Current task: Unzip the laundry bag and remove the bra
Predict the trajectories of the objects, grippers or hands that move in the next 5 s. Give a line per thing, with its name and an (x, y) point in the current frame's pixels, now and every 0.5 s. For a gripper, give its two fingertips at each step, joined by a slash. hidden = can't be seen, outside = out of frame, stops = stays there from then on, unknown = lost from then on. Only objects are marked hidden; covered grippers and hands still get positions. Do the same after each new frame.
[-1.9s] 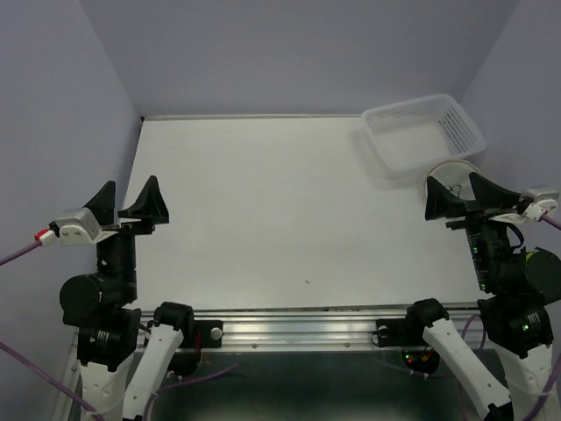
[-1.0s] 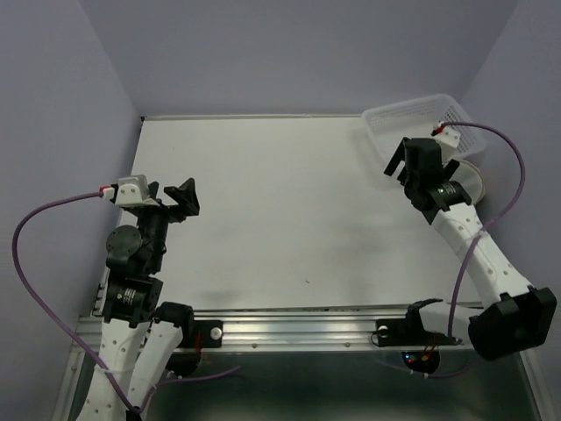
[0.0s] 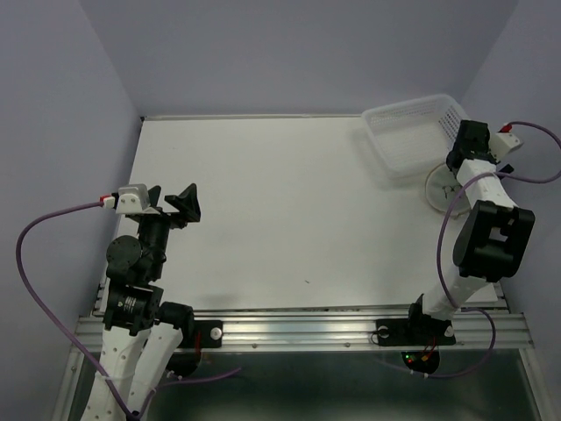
round white mesh laundry bag: (453, 189) (450, 190) (446, 195) (419, 206) (349, 218) (300, 214) (288, 208) stops
robot's left gripper: (161, 184)/(194, 183) (162, 184)/(195, 183) (162, 185)/(195, 184) (164, 185)/(197, 184) (172, 184)/(203, 182) (207, 190)/(231, 187) (245, 217)/(267, 209) (252, 237)/(271, 227) (258, 235)/(273, 227) (264, 232)/(275, 227) (266, 229)/(271, 226)
robot's right gripper: (470, 166)/(490, 187) (465, 176)/(485, 196) (462, 194)/(463, 195) (433, 207)/(433, 207) (363, 211)/(363, 211) (303, 205)/(303, 205) (298, 200)/(314, 205) (312, 204)/(334, 203) (316, 219)/(336, 214) (315, 222)/(335, 216) (315, 228)/(334, 221)

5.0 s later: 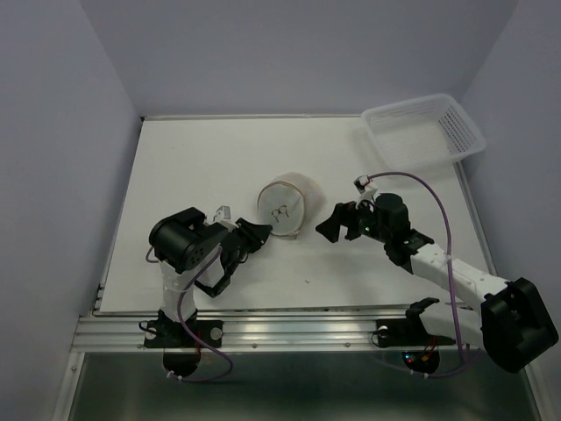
round white mesh laundry bag: (289, 205) (291, 214) (279, 189) (273, 190) (270, 192) (269, 193) (268, 193) (270, 198) (278, 207) (278, 208) (273, 206)
robot's left gripper: (266, 229)/(270, 227) (264, 232)/(264, 232) (262, 198)/(262, 198) (258, 200)/(258, 200) (255, 202)/(255, 202) (255, 203)/(255, 203) (253, 204)/(253, 204) (249, 208)/(249, 208) (241, 211)/(245, 209) (247, 213)/(265, 200) (257, 241)/(272, 224)
robot's right gripper: (315, 228)/(333, 221) (314, 230)/(333, 222) (312, 232)/(331, 223) (290, 230)/(303, 224) (282, 220)/(290, 218) (282, 223)/(288, 221) (286, 220)/(286, 220) (303, 213)/(303, 213) (303, 222)/(303, 222) (301, 227)/(301, 227) (293, 222)/(293, 222)

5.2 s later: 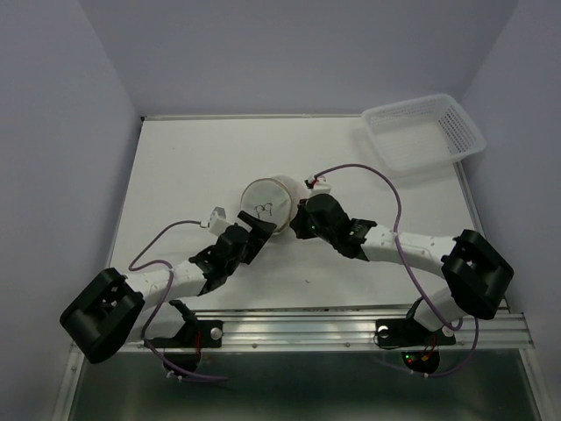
round white mesh laundry bag: (272, 205) (272, 206) (272, 203) (264, 196) (268, 189) (268, 193) (267, 193) (268, 195) (273, 197) (286, 198) (305, 213)
robot's left gripper: (260, 242)/(274, 224) (266, 230)/(271, 222) (260, 215)/(260, 215) (245, 206)/(245, 206) (250, 198)/(250, 198) (255, 202)/(255, 202) (254, 202)/(254, 202) (253, 203)/(253, 203) (257, 208)/(257, 208) (258, 209)/(264, 206) (246, 195)/(266, 182)
robot's right gripper: (291, 223)/(291, 223) (286, 225)/(286, 225) (297, 222)/(297, 222) (322, 209)/(322, 209) (297, 228)/(309, 223) (269, 223)/(285, 216) (276, 218)/(288, 214) (284, 216)/(285, 216) (301, 208)/(301, 208) (305, 217)/(305, 217) (289, 224)/(290, 224)

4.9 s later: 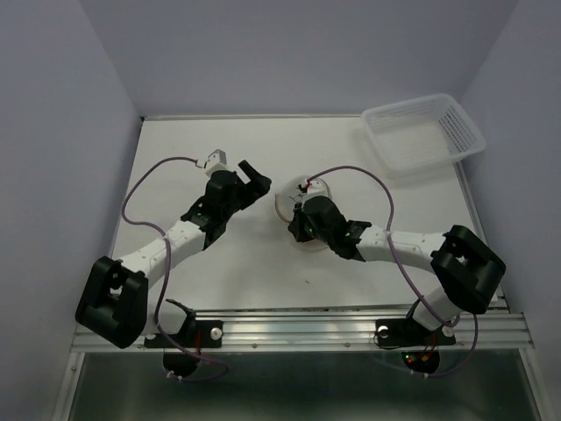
round white mesh laundry bag: (305, 213) (306, 213) (303, 217) (294, 210) (296, 215) (282, 221) (278, 224) (277, 221) (277, 213) (282, 205) (287, 213)
robot's left gripper: (248, 193)/(269, 180) (267, 217)/(287, 204) (286, 203)/(286, 203) (268, 196)/(268, 196) (252, 195)/(273, 185) (267, 200)/(287, 190) (264, 209)/(283, 198) (256, 224)/(272, 210) (268, 206)/(268, 206) (260, 198)/(260, 198) (246, 191)/(264, 179)
robot's right gripper: (290, 225)/(291, 225) (287, 220)/(287, 220) (291, 221)/(292, 221) (321, 208)/(322, 208) (317, 215)/(317, 215) (293, 226)/(293, 226) (294, 222)/(294, 222) (292, 222)/(292, 222) (292, 219)/(292, 219) (318, 204)/(319, 204) (311, 219)/(311, 218)

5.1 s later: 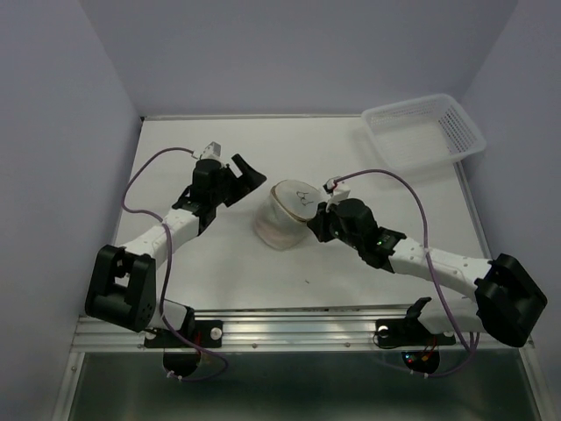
round white mesh laundry bag: (288, 214) (280, 212) (280, 208) (285, 205) (287, 212) (280, 209) (280, 207) (283, 205) (278, 206) (273, 197) (269, 208)
black bra: hidden hidden (281, 218) (286, 216) (285, 219) (277, 224) (277, 223) (283, 220) (277, 221) (268, 213) (266, 219)
robot's left gripper: (246, 190)/(265, 178) (270, 207)/(290, 197) (281, 207)/(281, 207) (267, 198)/(267, 198) (249, 196)/(269, 187) (262, 215)/(283, 204) (267, 212)/(267, 212) (268, 202)/(268, 202) (261, 202)/(261, 202) (255, 192)/(258, 191) (231, 200)/(254, 189)
robot's right gripper: (309, 221)/(309, 221) (298, 224)/(298, 224) (298, 224)/(298, 224) (320, 207)/(320, 207) (313, 220)/(314, 220) (297, 227)/(297, 227) (295, 226)/(295, 226) (312, 209)/(312, 209) (302, 217)/(302, 217) (292, 214)/(292, 214) (291, 225)/(291, 225)

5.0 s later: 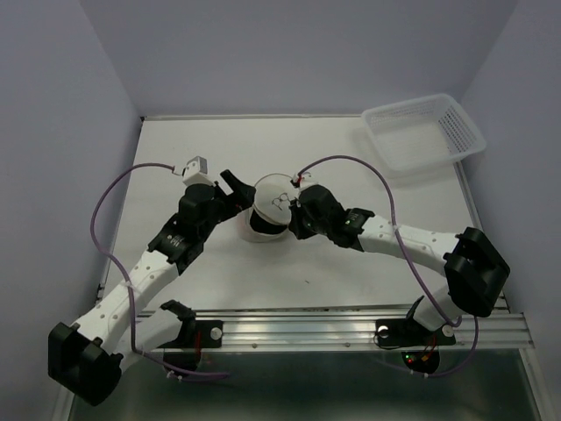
round white mesh laundry bag: (269, 208) (272, 208) (274, 207) (275, 210) (276, 213) (280, 224) (280, 224) (280, 224) (280, 224) (276, 221) (262, 213)
black bra: (266, 219) (269, 218) (271, 218) (271, 219) (272, 222) (275, 230) (274, 229) (274, 229) (274, 229) (271, 227) (260, 219)
robot's left gripper: (231, 200)/(254, 189) (255, 232)/(271, 221) (263, 219)/(263, 219) (260, 214)/(260, 214) (258, 229)/(264, 225) (238, 210)/(260, 199) (265, 170)/(289, 174) (290, 180)/(308, 192) (288, 183)/(303, 194) (288, 192)/(297, 199) (282, 185)/(282, 185)
robot's right gripper: (291, 225)/(291, 225) (286, 228)/(286, 228) (287, 229)/(287, 229) (288, 224)/(289, 224) (290, 238)/(304, 232) (305, 225)/(333, 216) (322, 228)/(350, 221) (321, 232)/(349, 225) stops

